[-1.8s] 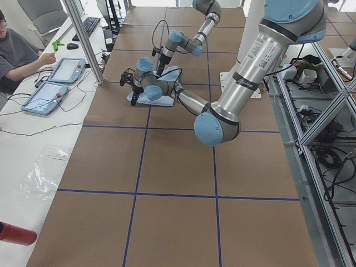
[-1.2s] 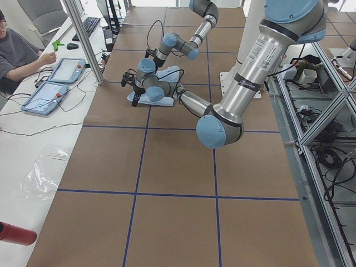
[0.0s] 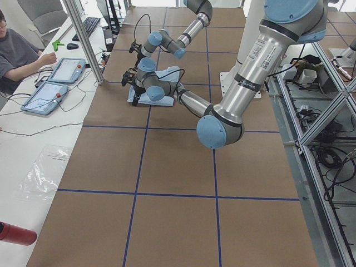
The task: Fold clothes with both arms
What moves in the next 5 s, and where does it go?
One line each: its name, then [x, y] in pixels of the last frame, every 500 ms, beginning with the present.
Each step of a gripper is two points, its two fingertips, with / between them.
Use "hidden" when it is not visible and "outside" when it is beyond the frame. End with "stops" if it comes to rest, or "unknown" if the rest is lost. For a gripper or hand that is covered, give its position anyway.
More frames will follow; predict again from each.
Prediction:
robot's right gripper: [135, 71]/[135, 71] [134, 74]/[135, 70] [143, 82]/[146, 74] [142, 81]/[144, 72] [134, 71]/[135, 62] [135, 78]/[138, 71] [139, 84]/[142, 78] [139, 84]/[140, 82] [138, 82]/[138, 82] [134, 77]/[134, 77] [133, 73]/[133, 73]

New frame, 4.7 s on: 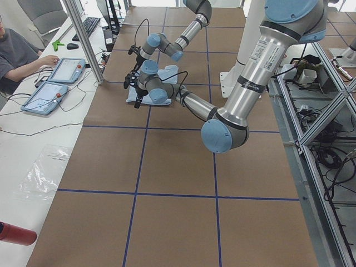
robot's left gripper: [136, 107]/[141, 96] [137, 107]/[141, 96] [138, 106]/[143, 94] [145, 107]/[151, 97] [143, 129]/[153, 118] [152, 167]/[162, 152] [170, 193]/[173, 173] [174, 189]/[176, 169] [170, 183]/[174, 163] stops
robot's right gripper: [133, 75]/[133, 75] [133, 74]/[134, 72] [135, 72]/[138, 66] [142, 54]/[144, 47] [154, 27]/[153, 20] [167, 12]/[165, 6] [180, 6]/[178, 1] [185, 4]/outside stops

